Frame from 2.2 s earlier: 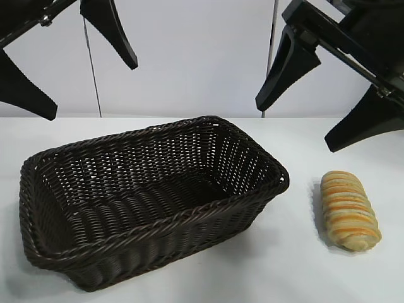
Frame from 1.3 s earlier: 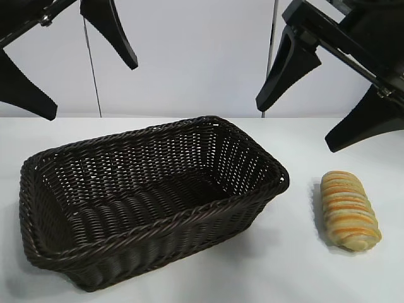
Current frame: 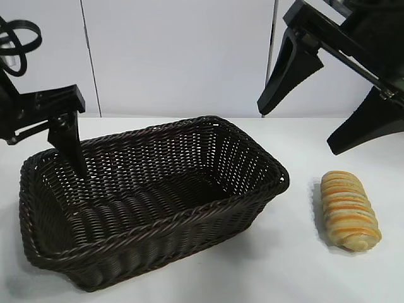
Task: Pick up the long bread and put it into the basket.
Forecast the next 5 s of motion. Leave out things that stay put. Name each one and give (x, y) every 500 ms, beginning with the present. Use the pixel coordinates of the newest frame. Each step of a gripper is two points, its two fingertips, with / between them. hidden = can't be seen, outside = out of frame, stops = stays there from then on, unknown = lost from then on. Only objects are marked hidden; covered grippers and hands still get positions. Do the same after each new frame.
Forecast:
dark wicker basket: (145, 199) (145, 199) (145, 199) (149, 199) (155, 196) (165, 177) (182, 145) (187, 167) (192, 173) stops
left gripper: (0, 208)/(83, 177) (8, 232)/(96, 199) (18, 239)/(88, 211) (34, 227)/(67, 217) (43, 209)/(61, 210) (52, 162)/(67, 164) (73, 130)/(88, 132) (86, 150)/(100, 153) (84, 155)/(111, 154) (63, 146)/(117, 134) (21, 100)/(83, 79)

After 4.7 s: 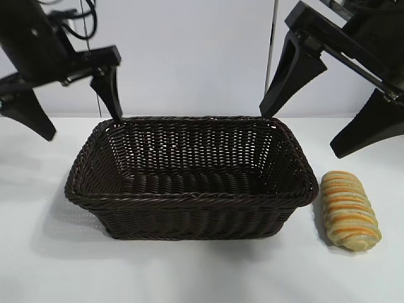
left gripper: (51, 139)/(119, 121) (0, 73)/(57, 49) outside outside outside outside outside outside outside outside outside
right gripper: (264, 117)/(335, 155) (264, 117)/(335, 155) (264, 117)/(336, 155) (265, 118)/(336, 155) (265, 118)/(336, 155) (265, 118)/(336, 155) (265, 118)/(336, 155) (266, 119)/(336, 154) (272, 118)/(343, 148) (310, 108)/(379, 123) (367, 112)/(403, 121)

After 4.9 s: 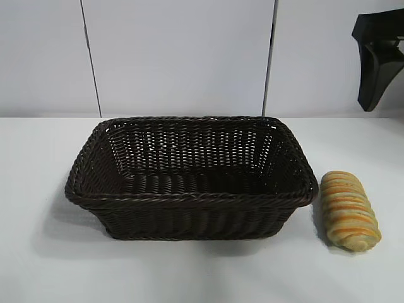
long striped bread: (349, 212) (349, 212) (349, 212) (349, 212) (349, 212) (349, 213) (351, 210) (351, 171) (341, 129) (272, 98) (225, 104)
right gripper: (366, 110)/(403, 120) (369, 118)/(403, 127) (371, 126)/(403, 134) (355, 161)/(402, 171) (338, 200)/(397, 211) (346, 209)/(376, 216) (352, 209)/(369, 211) (352, 167)/(369, 168) (341, 123)/(359, 124) (273, 93)/(289, 94) (230, 102)/(242, 98)

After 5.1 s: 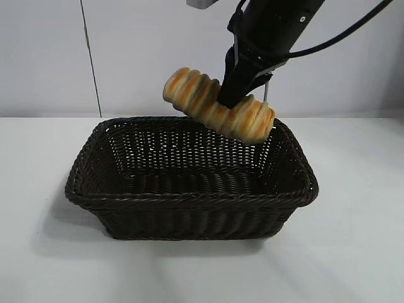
long striped bread: (218, 106) (217, 135) (216, 155) (218, 168) (219, 179) stops
right gripper: (225, 105)/(235, 100) (223, 134)/(234, 128) (222, 154)/(234, 147) (220, 164)/(237, 150) (211, 167)/(239, 143) (207, 85)/(254, 71) (302, 65)/(357, 56) outside outside outside outside

